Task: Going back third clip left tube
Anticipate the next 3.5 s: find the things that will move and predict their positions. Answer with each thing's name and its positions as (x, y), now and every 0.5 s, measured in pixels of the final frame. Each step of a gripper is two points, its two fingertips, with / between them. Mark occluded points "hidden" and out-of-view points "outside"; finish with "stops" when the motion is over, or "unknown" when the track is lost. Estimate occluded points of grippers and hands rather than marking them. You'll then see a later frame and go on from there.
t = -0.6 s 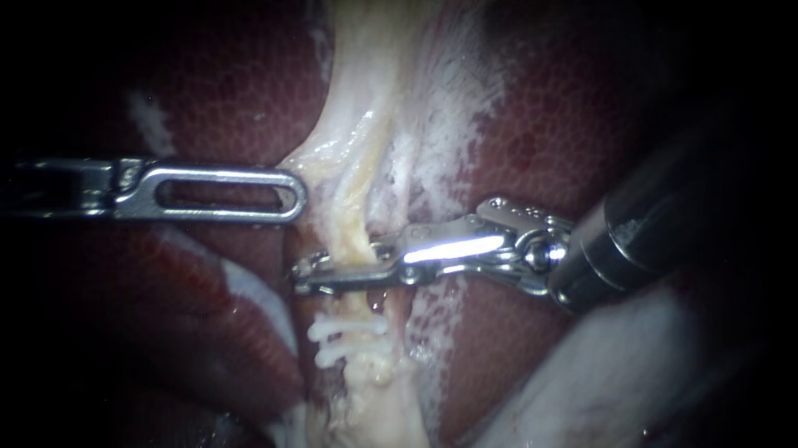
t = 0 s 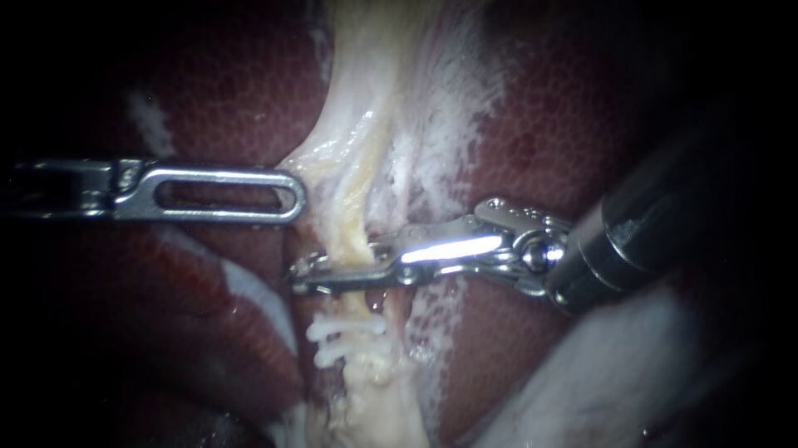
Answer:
white surgical clip: (339, 270) (339, 271) (339, 272) (339, 273) (339, 273) (339, 273) (358, 271) (369, 269)
yellowish tissue tube: (353, 236) (353, 236) (353, 236) (353, 236) (353, 236) (353, 236) (369, 236) (380, 236)
left gripper: (305, 198)/(299, 194) (305, 198)/(299, 194) (305, 198)/(298, 194) (304, 197)/(298, 194) (304, 195)/(298, 192) (304, 197)/(298, 193) (328, 203)/(322, 199) (353, 205)/(347, 202)
right gripper: (294, 264)/(294, 285) (325, 254)/(329, 294) (355, 244)/(363, 304) (394, 231)/(405, 307) (471, 202)/(478, 287) (483, 198)/(491, 286) stops

